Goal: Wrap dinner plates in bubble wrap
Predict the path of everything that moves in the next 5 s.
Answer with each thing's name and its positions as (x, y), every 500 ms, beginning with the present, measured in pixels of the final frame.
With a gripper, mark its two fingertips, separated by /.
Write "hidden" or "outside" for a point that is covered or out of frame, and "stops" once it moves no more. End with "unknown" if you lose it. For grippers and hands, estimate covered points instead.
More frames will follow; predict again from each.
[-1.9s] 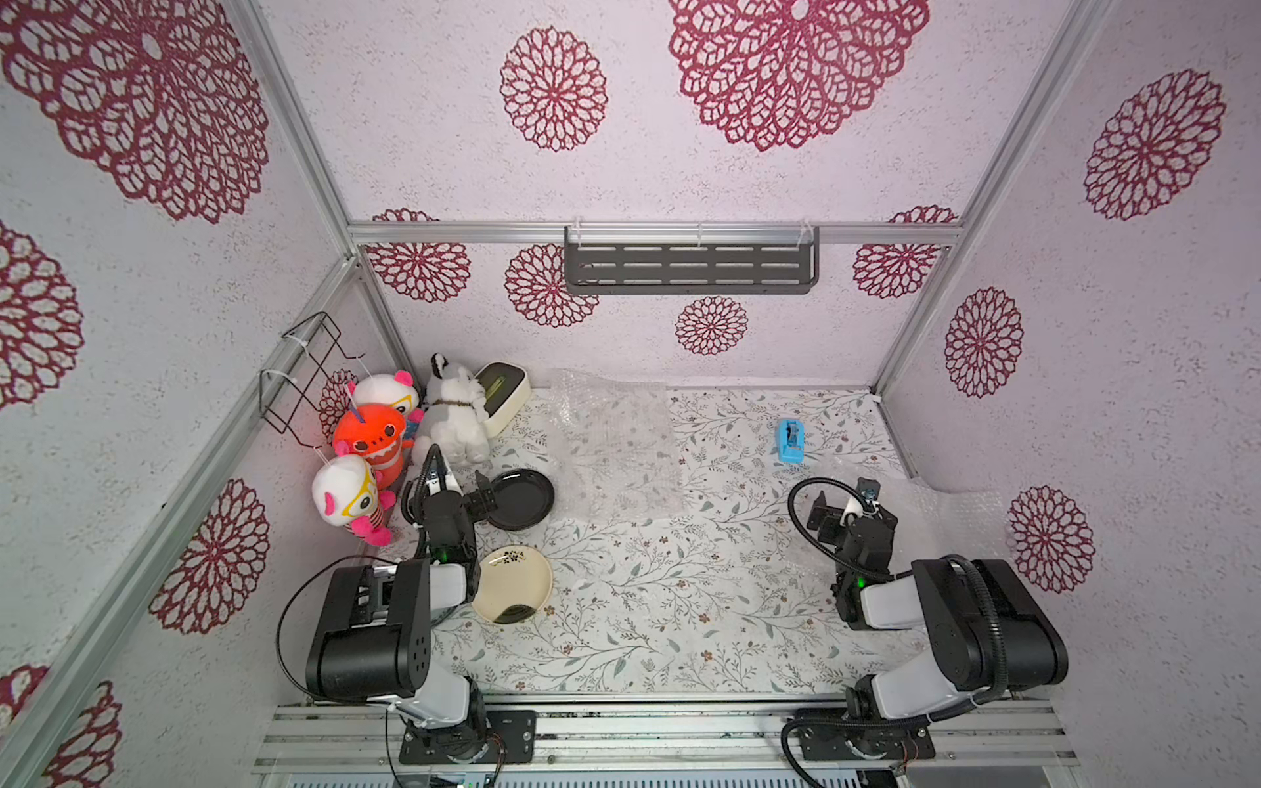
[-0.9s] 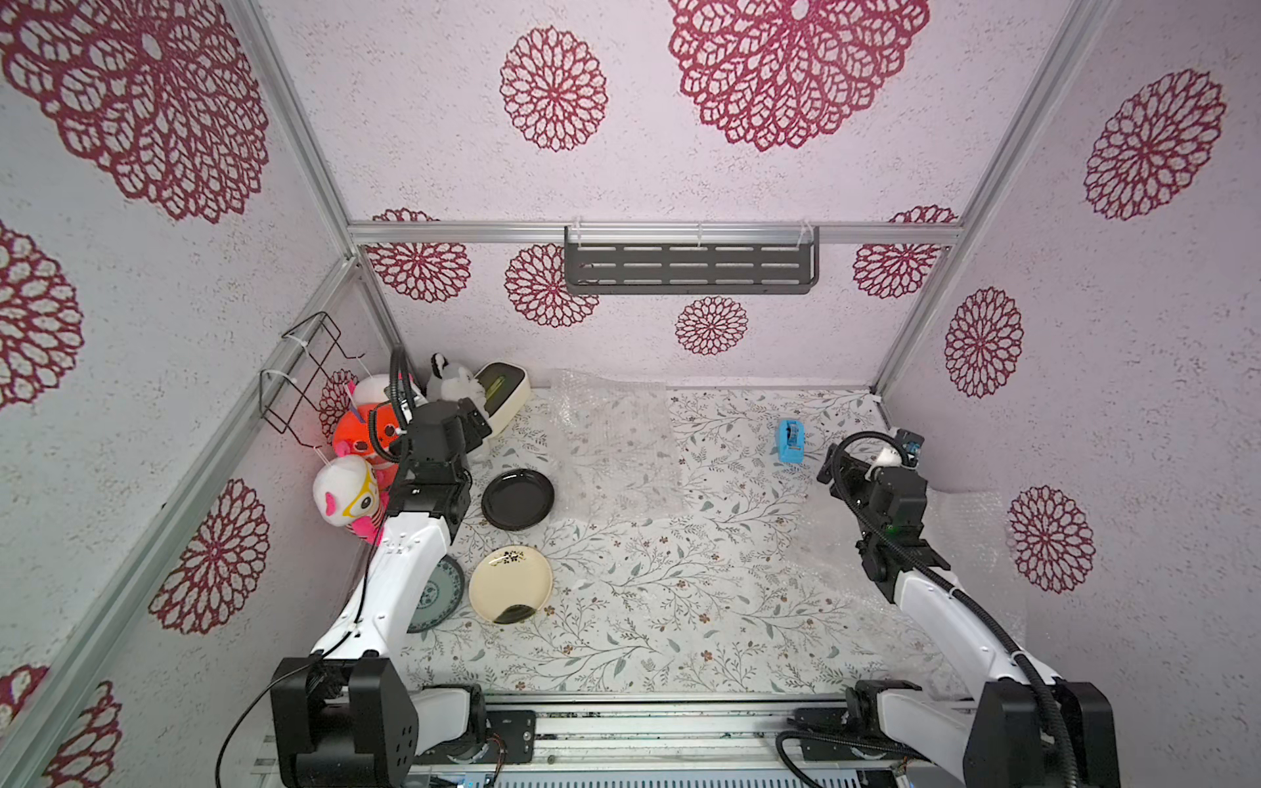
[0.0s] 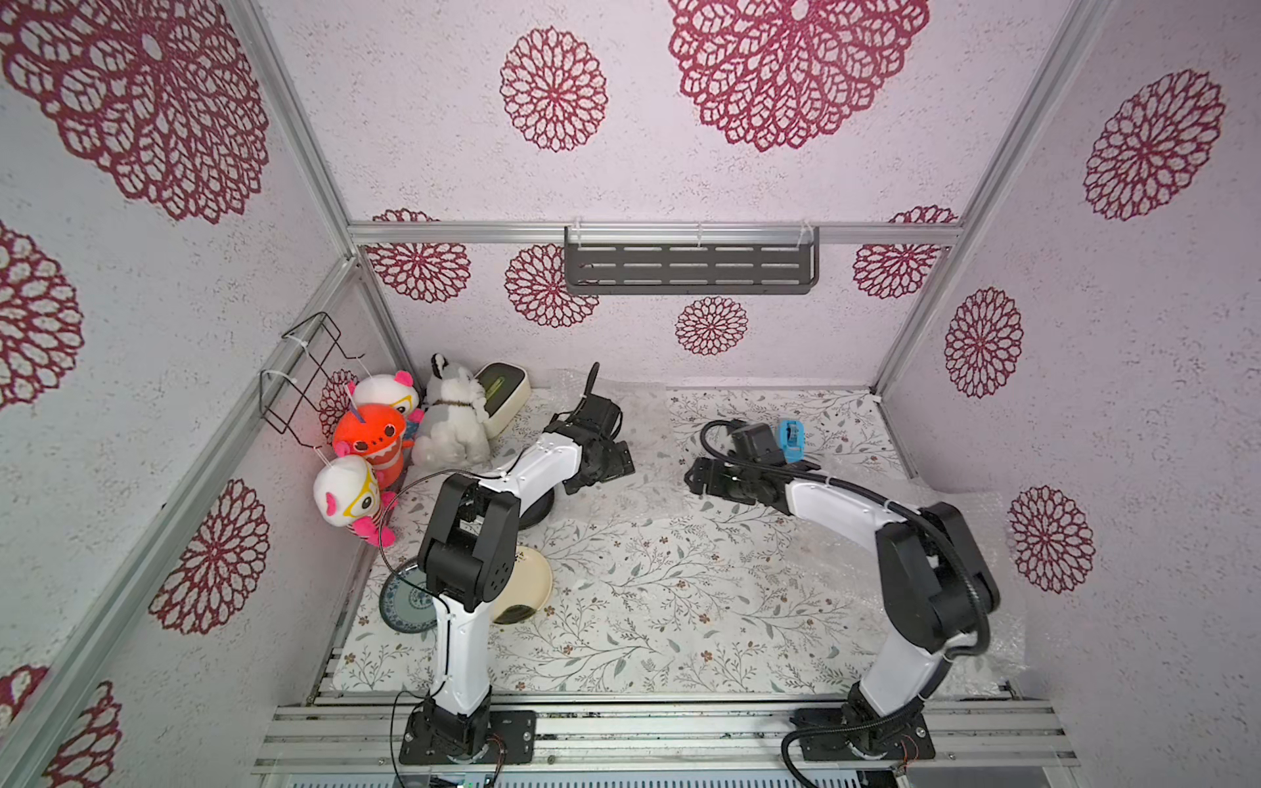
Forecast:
cream plate with dark markings: (512, 585) (512, 585) (512, 585) (512, 585) (512, 585) (512, 585) (512, 585) (512, 585) (512, 585) (518, 573) (532, 556)
clear bubble wrap sheet: (611, 447) (628, 460) (647, 473) (658, 482) (658, 485) (661, 486) (659, 490) (668, 504) (685, 525) stops
robot's left gripper: (582, 480)/(624, 465) (531, 498)/(574, 476) (556, 468)/(600, 452) (598, 437)/(639, 428) (569, 495)/(607, 478) (610, 547)/(653, 531) (547, 453)/(588, 437) (475, 538)/(520, 507) (470, 640)/(506, 596) (493, 624)/(506, 602) (496, 590)/(498, 586)
robot's right gripper: (688, 478)/(723, 486) (665, 497)/(678, 495) (735, 505)/(739, 500) (721, 459)/(762, 445) (700, 488)/(738, 501) (719, 474)/(757, 482) (661, 504)/(701, 496) (644, 540)/(652, 527) (705, 585)/(705, 583) (696, 599)/(692, 566) (734, 502)/(771, 494)

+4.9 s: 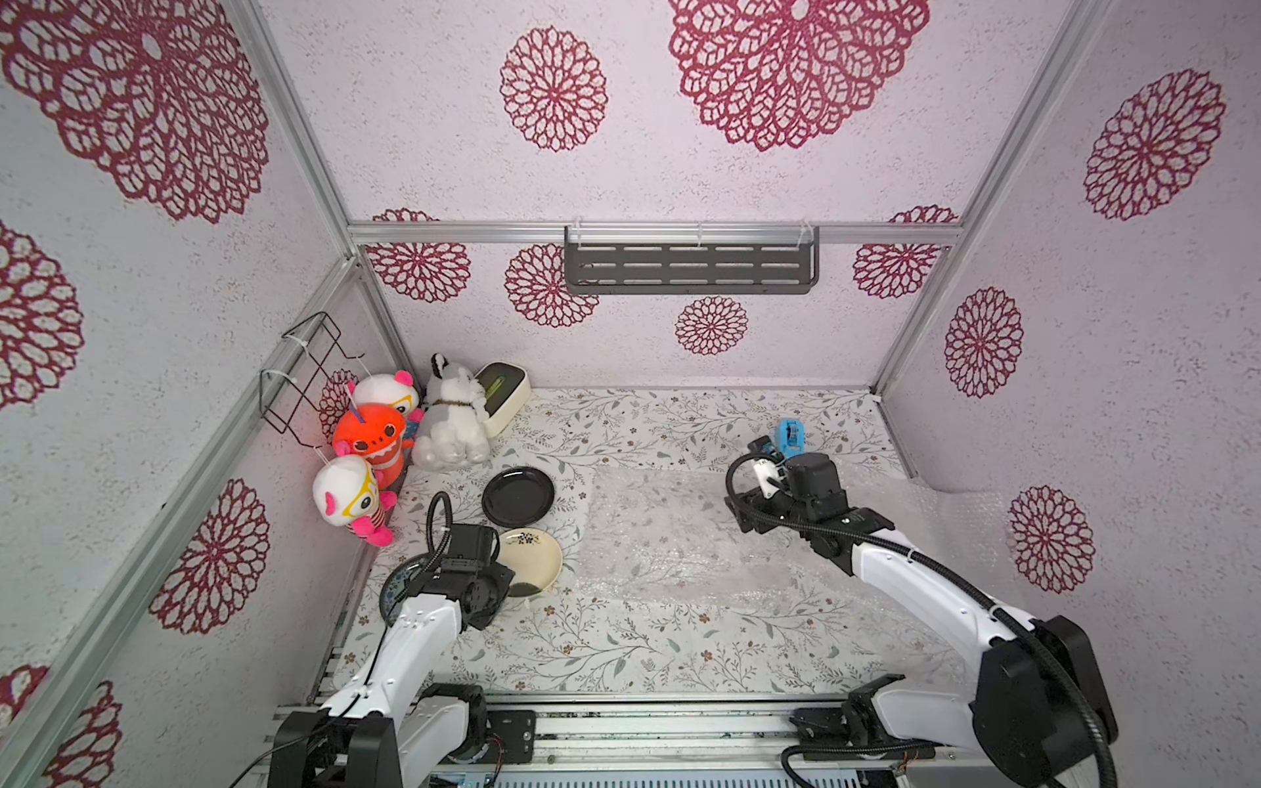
cream plate with dark markings: (524, 561) (565, 534) (607, 506) (641, 514) (656, 525) stops
clear bubble wrap sheet: (686, 532) (674, 532) (662, 532) (658, 532) (658, 532) (658, 532) (660, 532) (673, 534) (685, 534) stops
robot's left gripper: (497, 595)/(500, 591) (465, 566)/(467, 563) (571, 520)/(573, 518) (610, 518)/(612, 517) (626, 524)/(628, 523) (560, 552)/(601, 533) (566, 588)/(572, 585) (606, 515)/(607, 514) (615, 517)/(616, 516) (613, 516)/(625, 507) (622, 506)/(640, 499)
robot's right gripper: (724, 503)/(760, 484) (698, 532)/(730, 533) (679, 504)/(717, 504) (721, 487)/(765, 497) (711, 488)/(753, 498) (693, 496)/(733, 500) (689, 497)/(729, 500) (651, 534)/(681, 517) (611, 540)/(628, 521) (624, 518)/(625, 517) (660, 505)/(661, 505)

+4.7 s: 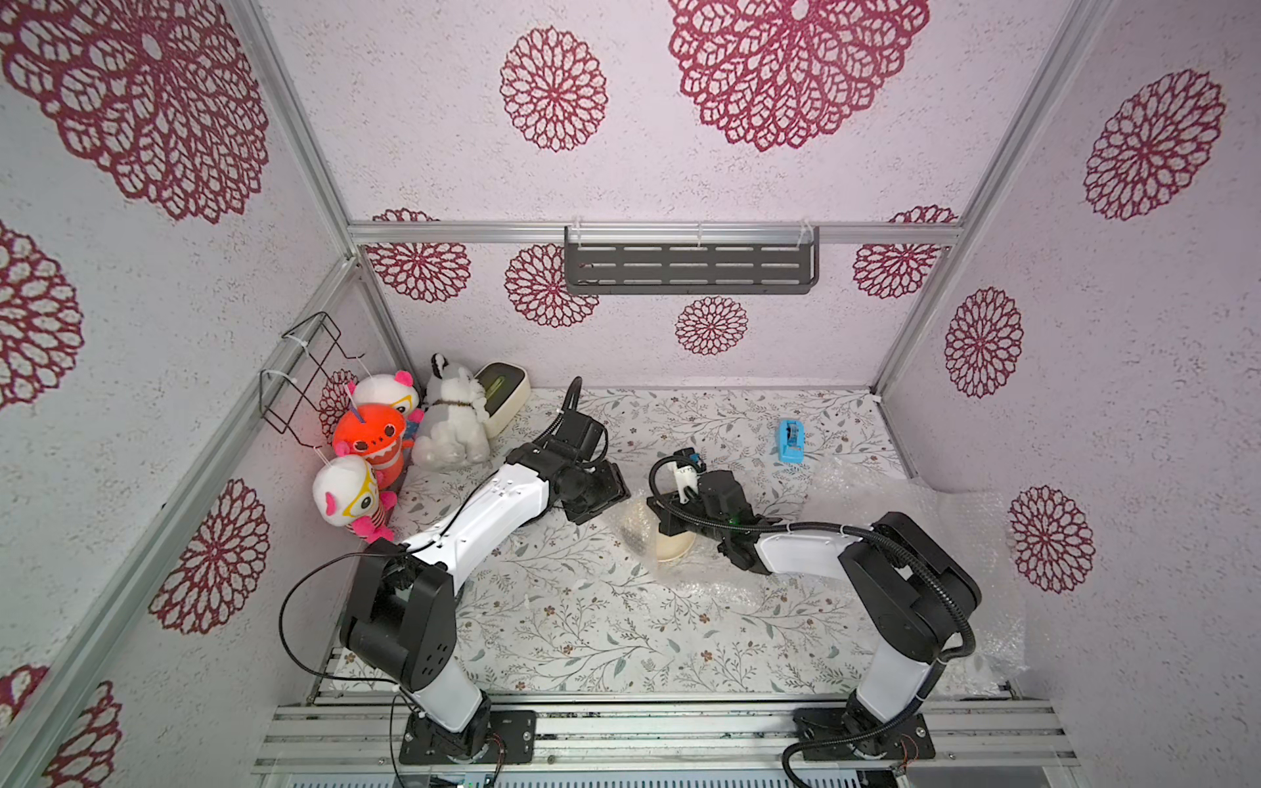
cream plate with dark markings: (658, 528) (658, 528) (660, 522) (662, 522) (664, 522) (664, 519) (664, 518) (662, 515) (661, 511) (657, 504) (650, 500)
clear bubble wrap sheet: (690, 534) (692, 534) (694, 532) (694, 530) (695, 528) (689, 515) (686, 506) (682, 499) (681, 495) (679, 487) (677, 482)
robot's left gripper: (603, 511)/(630, 495) (638, 515)/(652, 510) (651, 517)/(660, 515) (650, 514)/(658, 512) (655, 514)/(656, 514) (657, 514)/(658, 514) (654, 518)/(673, 516) (659, 515)/(683, 512) (657, 514)/(681, 516) (659, 514)/(664, 514) (658, 514)/(663, 513)
robot's right gripper: (647, 502)/(648, 501) (663, 510)/(664, 510) (670, 510)/(674, 511) (683, 575)/(704, 530) (686, 589)/(687, 571) (680, 526)/(680, 524) (680, 516)/(680, 515) (676, 511)/(676, 510) (673, 510)/(673, 509) (686, 500)/(701, 485) (693, 501)/(704, 499)

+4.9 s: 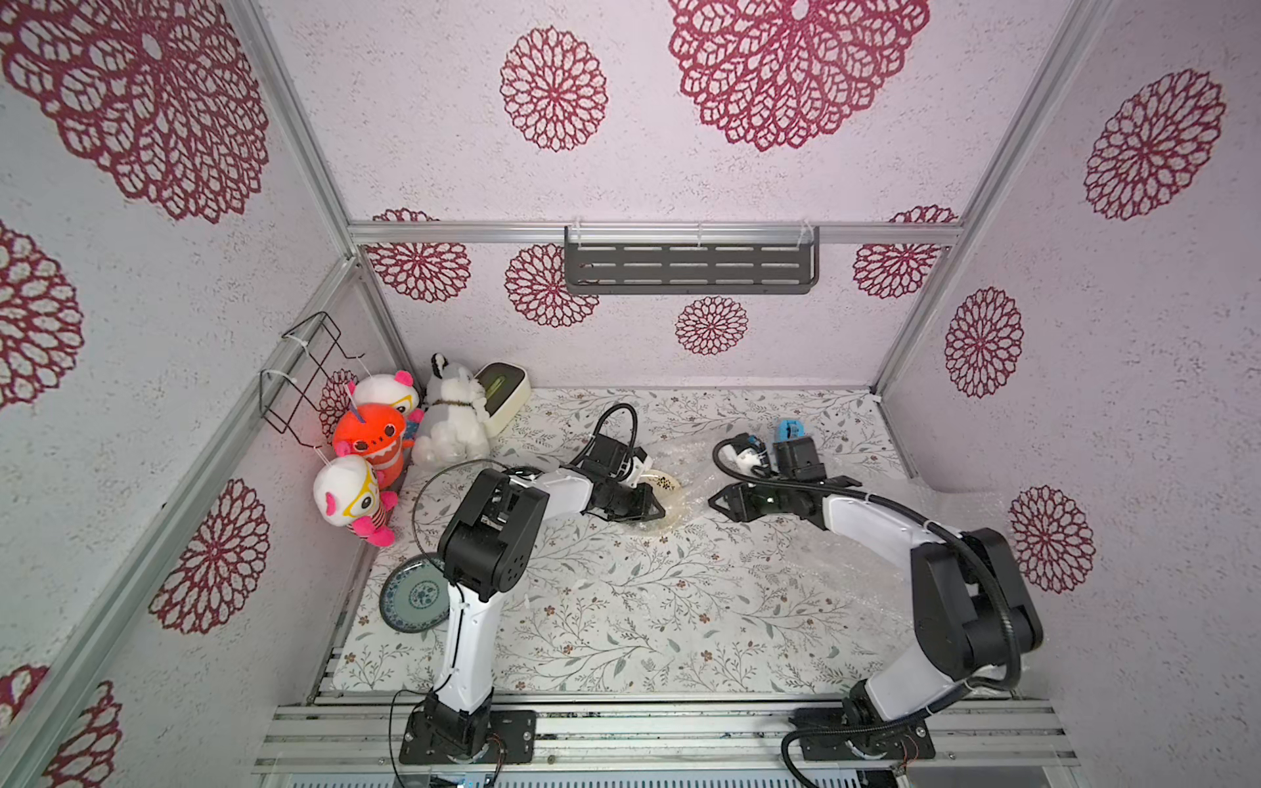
cream plate with dark markings: (650, 500) (650, 500) (648, 499) (646, 498) (644, 496) (633, 496) (625, 496) (625, 496) (626, 498) (630, 502) (630, 511)
clear bubble wrap sheet: (678, 483) (674, 481) (666, 483) (658, 485) (650, 487) (638, 487) (633, 487) (633, 487) (633, 488) (634, 495) (634, 504)
robot's left gripper: (658, 514)/(663, 513) (657, 513)/(660, 513) (657, 513)/(659, 513) (656, 512)/(657, 512) (647, 506)/(655, 502) (638, 503)/(639, 502) (629, 503)/(637, 499) (623, 480)/(651, 465) (626, 493)/(627, 493) (617, 505)/(619, 504) (620, 511)/(621, 510)
robot's right gripper: (711, 503)/(725, 498) (722, 475)/(742, 481) (719, 484)/(735, 495) (687, 472)/(687, 472) (659, 513)/(660, 513) (652, 503)/(653, 503) (637, 514)/(638, 514) (637, 514)/(637, 514) (635, 515)/(640, 515) (648, 476)/(667, 468) (655, 520)/(661, 519)

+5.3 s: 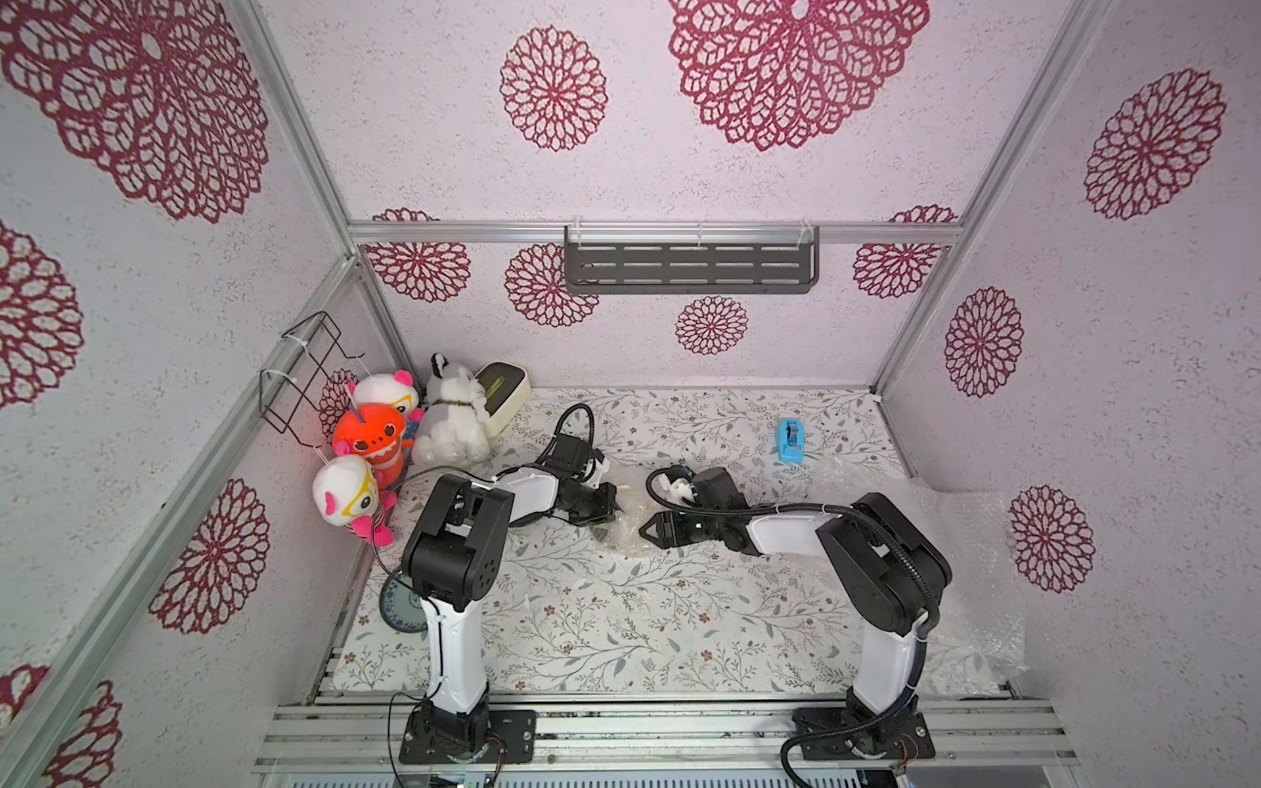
robot's left gripper: (621, 517)/(622, 516) (621, 518)/(622, 518) (621, 520)/(623, 519) (603, 514)/(617, 506) (630, 484)/(638, 479) (618, 527)/(619, 526) (616, 526)/(620, 523) (553, 464)/(588, 446) (578, 465)/(600, 456) (598, 459)/(599, 459) (628, 505)/(629, 505)
robot's right gripper: (642, 531)/(662, 528) (648, 493)/(656, 487) (634, 513)/(635, 512) (634, 530)/(633, 529) (634, 530)/(634, 528) (631, 528)/(634, 510) (613, 540)/(622, 527) stops

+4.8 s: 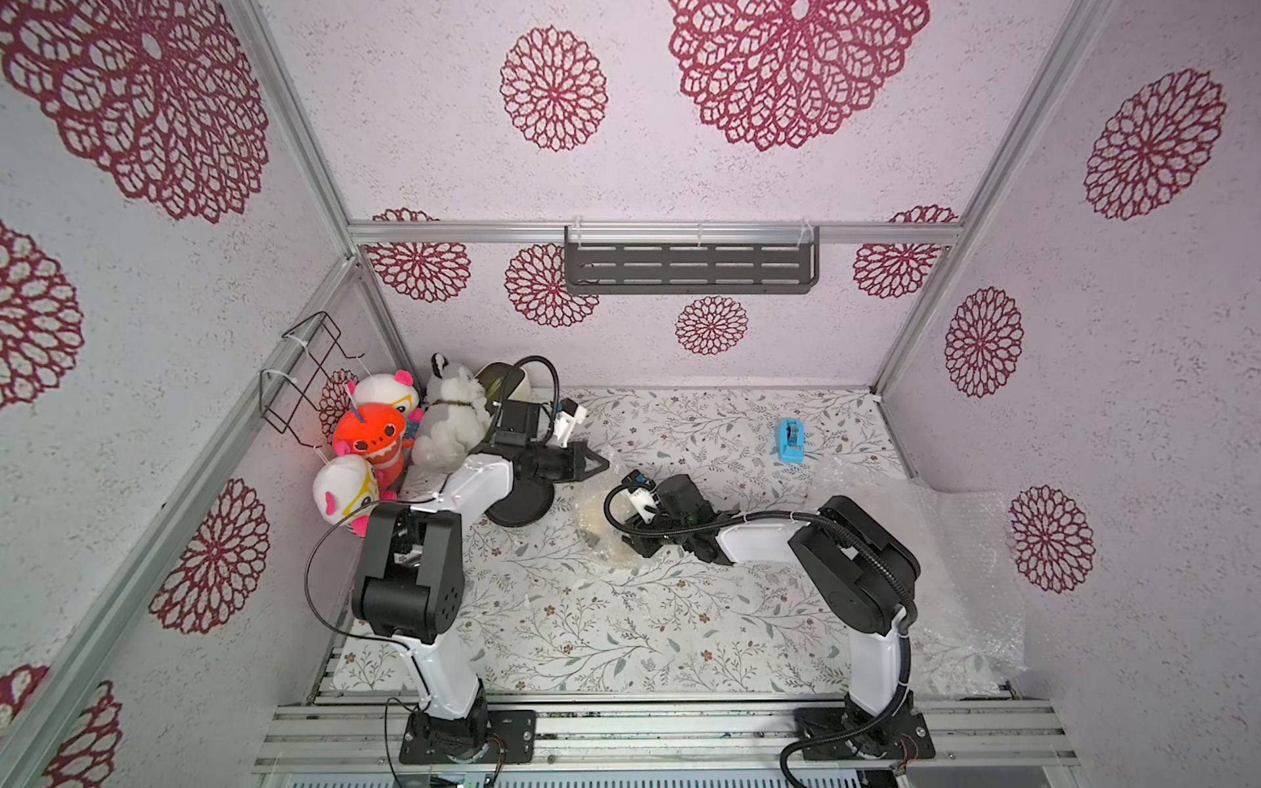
cream plate with dark markings: (615, 528) (625, 542) (630, 548) stops
clear bubble wrap sheet: (615, 522) (625, 538) (630, 544) stops
robot's left gripper: (608, 465)/(609, 465) (623, 529)/(624, 529) (629, 537)/(630, 537) (627, 540)/(627, 540) (629, 543)/(633, 547) (649, 545)/(655, 548) (633, 562)/(634, 563) (628, 555)/(639, 555) (639, 539)/(640, 539) (632, 558)/(633, 557) (646, 544)/(647, 544)
robot's right gripper: (617, 533)/(627, 525) (619, 537)/(632, 531) (640, 501)/(658, 504) (626, 518)/(644, 528) (625, 524)/(631, 529) (634, 530)/(635, 531) (639, 522)/(640, 523) (646, 539)/(646, 539) (647, 538)/(648, 538) (648, 505)/(656, 508) (642, 529)/(650, 532)

